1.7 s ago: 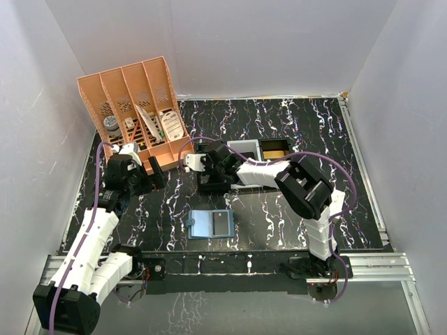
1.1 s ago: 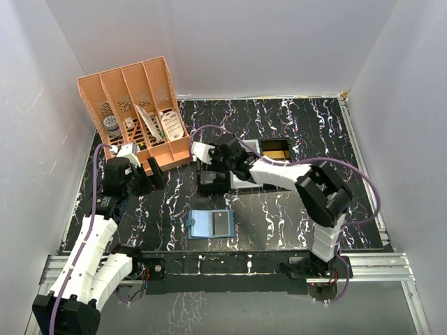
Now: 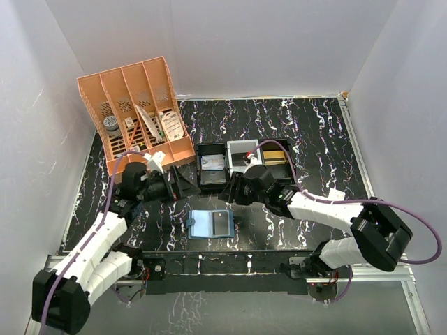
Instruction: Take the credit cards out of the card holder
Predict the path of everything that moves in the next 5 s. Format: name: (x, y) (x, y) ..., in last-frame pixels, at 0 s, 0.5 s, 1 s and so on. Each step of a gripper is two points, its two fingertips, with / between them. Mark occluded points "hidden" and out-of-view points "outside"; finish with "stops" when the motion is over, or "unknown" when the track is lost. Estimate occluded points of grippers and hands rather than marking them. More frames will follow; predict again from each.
robot's left gripper: (188, 193)/(201, 191) (204, 206)/(219, 204) (205, 210)/(218, 208) (202, 215)/(215, 213) (202, 215)/(215, 214) (205, 221)/(214, 219) (208, 224)/(210, 223) (210, 224)/(212, 223) (209, 224)/(209, 223) (211, 223)/(214, 222) (209, 223)/(210, 223)
robot's right gripper: (220, 196)/(227, 197) (226, 208)/(230, 209) (225, 217)/(228, 218) (227, 216)/(231, 217) (222, 219)/(226, 221) stops

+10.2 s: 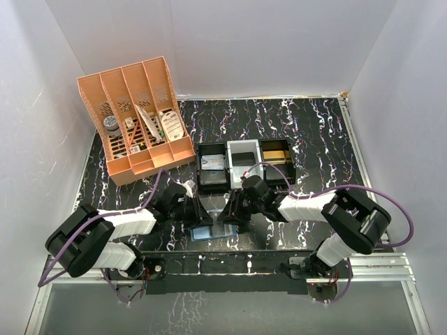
black credit card: (218, 224) (214, 222) (212, 221) (212, 222) (212, 223) (212, 223) (206, 211) (199, 198) (203, 191) stops
robot's left gripper: (214, 223)/(215, 222) (214, 220)/(214, 220) (212, 220)/(212, 220) (211, 220)/(211, 220) (213, 222)/(215, 222) (211, 225)/(211, 225) (205, 213)/(205, 213) (197, 200)/(197, 200) (201, 198)/(201, 198) (201, 203)/(201, 203) (201, 205)/(201, 205)
robot's right gripper: (219, 219)/(223, 221) (219, 220)/(223, 221) (219, 219)/(224, 221) (213, 211)/(218, 213) (217, 219)/(221, 221) (216, 217)/(222, 220) (214, 203)/(226, 208) (222, 193)/(234, 199) (221, 194)/(229, 199) (211, 195)/(213, 196) (208, 197)/(208, 197)

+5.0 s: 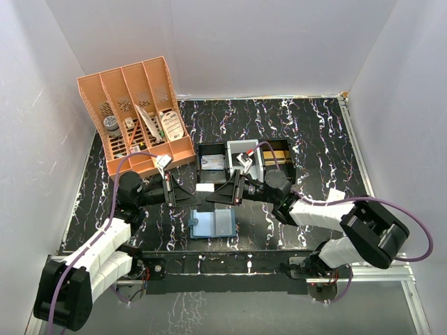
black credit card: (205, 191) (206, 192) (206, 192) (207, 192) (217, 188) (246, 165) hidden hidden (241, 159) stops
robot's left gripper: (201, 205)/(201, 205) (201, 205)/(201, 205) (201, 206)/(201, 206) (201, 206)/(201, 207) (182, 190)/(196, 190) (156, 182)/(178, 181) (152, 182)/(175, 179) stops
robot's right gripper: (208, 197)/(208, 197) (207, 198)/(207, 199) (205, 198)/(205, 198) (205, 198)/(205, 198) (215, 189)/(215, 189) (234, 173)/(234, 173) (263, 147)/(263, 147) (245, 152)/(245, 152) (244, 151)/(244, 151) (244, 150)/(244, 150) (242, 155)/(242, 152)

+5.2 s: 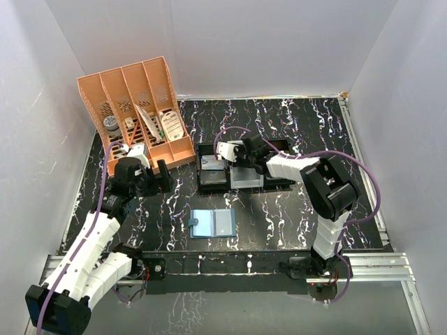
robot's left gripper: (150, 179)/(174, 177) (152, 178)/(175, 177) (160, 179)/(182, 179) (195, 195)/(208, 196) (199, 213)/(211, 213) (193, 218)/(205, 218) (195, 219)/(202, 219) stops
robot's right gripper: (241, 157)/(242, 152) (241, 160)/(244, 150) (237, 145)/(251, 128) (238, 169)/(255, 169) (231, 192)/(238, 195) (225, 210)/(230, 212) (224, 215)/(229, 217) (219, 216)/(224, 218) (214, 217)/(220, 218) (220, 211)/(227, 213) (220, 217)/(225, 218)

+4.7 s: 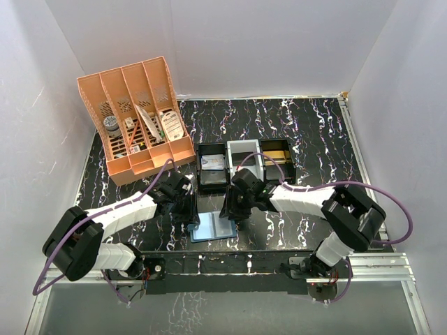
robot's left gripper: (197, 220)/(200, 220) (197, 221)/(200, 221) (198, 221)/(201, 221) (194, 217)/(197, 217) (196, 220)/(199, 220) (197, 225)/(200, 225) (201, 216)/(205, 217) (201, 216)/(205, 216) (196, 207)/(204, 207) (200, 215)/(209, 216) (197, 222)/(204, 222)
robot's right gripper: (221, 216)/(228, 218) (218, 217)/(221, 218) (209, 216)/(212, 217) (198, 219)/(201, 220) (200, 218)/(204, 219) (199, 219)/(204, 220) (211, 203)/(216, 204) (217, 214)/(220, 215) (215, 212)/(220, 213) (229, 218)/(237, 220) (229, 223)/(235, 224)

